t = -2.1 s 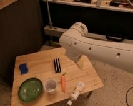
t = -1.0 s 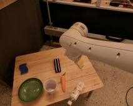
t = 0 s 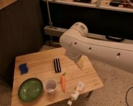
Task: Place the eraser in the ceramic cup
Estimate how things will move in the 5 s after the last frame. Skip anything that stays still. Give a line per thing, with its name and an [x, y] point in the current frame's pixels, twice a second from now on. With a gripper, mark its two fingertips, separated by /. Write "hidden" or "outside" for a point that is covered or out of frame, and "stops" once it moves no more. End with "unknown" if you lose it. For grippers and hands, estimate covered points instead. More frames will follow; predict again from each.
robot's right gripper: [79, 67]/[65, 56] [79, 62]/[64, 52] [77, 60]/[61, 53] [78, 58]/[62, 51] [73, 54]/[57, 49] [67, 58]/[52, 57] [60, 60]/[46, 62] [61, 59]/[48, 62] [63, 56]/[50, 60] [62, 58]/[50, 62] [61, 60]/[49, 64]

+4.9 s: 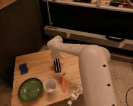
black eraser with white stripes: [57, 66] [57, 66] [57, 65] [57, 65] [57, 65] [58, 63] [53, 68] [48, 74] [47, 75] [47, 76] [47, 77]
robot's right gripper: [61, 60]/[50, 64] [60, 62]/[49, 67] [57, 64]/[51, 67] [54, 66]/[53, 66] [54, 63]/[53, 64] [57, 61]/[56, 62] [52, 69]/[51, 70] [47, 75]/[47, 75] [47, 75]/[46, 76] [46, 76]/[46, 77] [46, 77]/[46, 78]

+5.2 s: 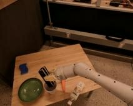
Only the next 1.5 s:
black eraser with white stripes: [47, 77] [47, 78] [47, 79] [47, 81]
robot's right gripper: [46, 77]/[46, 78] [47, 76]/[45, 81] [49, 73]/[43, 86] [49, 72]/[43, 86]

